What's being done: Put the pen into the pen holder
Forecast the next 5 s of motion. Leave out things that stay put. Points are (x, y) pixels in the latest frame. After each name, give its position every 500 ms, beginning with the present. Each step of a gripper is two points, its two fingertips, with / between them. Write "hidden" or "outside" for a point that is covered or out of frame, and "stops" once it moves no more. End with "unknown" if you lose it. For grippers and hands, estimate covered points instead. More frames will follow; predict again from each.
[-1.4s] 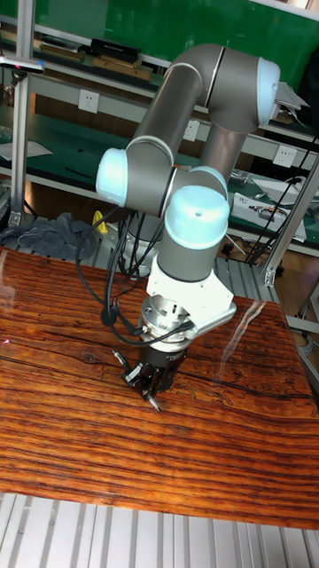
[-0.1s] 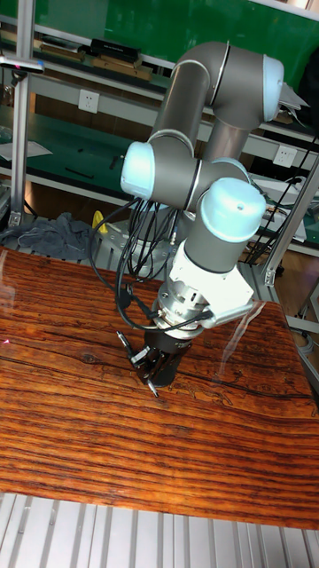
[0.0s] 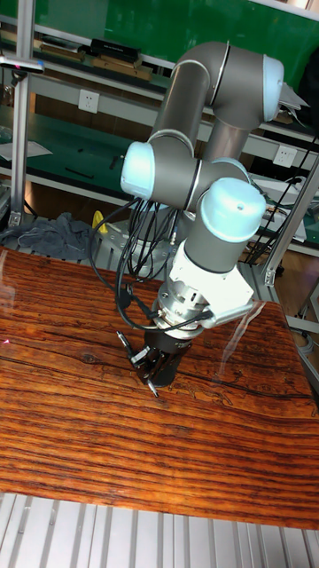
black and silver pen: (138, 364) (133, 348) (128, 332) (123, 315) (128, 304) (134, 293) (138, 283) (142, 292) (145, 302) (139, 310) (136, 306)
black two-finger gripper: (144, 382)/(147, 377) (139, 366)/(142, 362) (135, 350)/(138, 346) (130, 334)/(133, 330) (135, 322)/(138, 318) (141, 311)/(143, 306) (145, 301)/(147, 296) (150, 310)/(152, 305) (153, 319)/(155, 314) (149, 326)/(152, 322) (146, 323)/(149, 319)

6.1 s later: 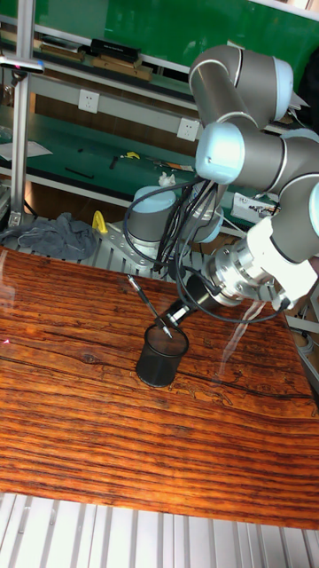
black and silver pen: (150, 306) (153, 313) (155, 319) (156, 325) (157, 331) (157, 333) (157, 334) (159, 346) (161, 357) stops
black two-finger gripper: (159, 323)/(161, 319) (162, 330)/(164, 326) (164, 337)/(166, 333) (165, 344)/(168, 339) (167, 350)/(169, 346) (169, 354)/(168, 348) (171, 358)/(167, 349) (171, 358)/(166, 349) (171, 357)/(166, 348) (172, 344)/(171, 344) (172, 334)/(175, 340)

